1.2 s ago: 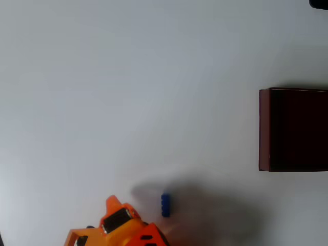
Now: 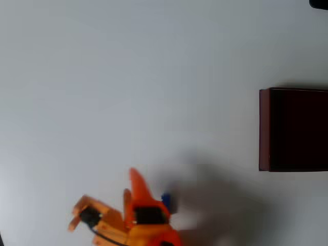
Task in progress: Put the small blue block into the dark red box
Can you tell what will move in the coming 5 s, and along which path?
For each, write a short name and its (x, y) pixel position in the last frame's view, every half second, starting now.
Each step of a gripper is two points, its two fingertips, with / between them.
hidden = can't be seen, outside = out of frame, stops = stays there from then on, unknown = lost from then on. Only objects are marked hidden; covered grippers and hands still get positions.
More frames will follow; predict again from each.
small blue block: (166, 205) hidden hidden hidden hidden hidden hidden hidden (290, 132) stops
orange robot gripper: (127, 190)/(132, 169) (149, 209)/(174, 198) (158, 214)/(187, 209) (158, 209)/(181, 208) (161, 206)/(173, 206) (179, 196)/(189, 195) (251, 165)/(261, 161) (273, 149)/(290, 139) (232, 149)/(246, 139) (141, 174)/(143, 171) (108, 198)/(110, 195)

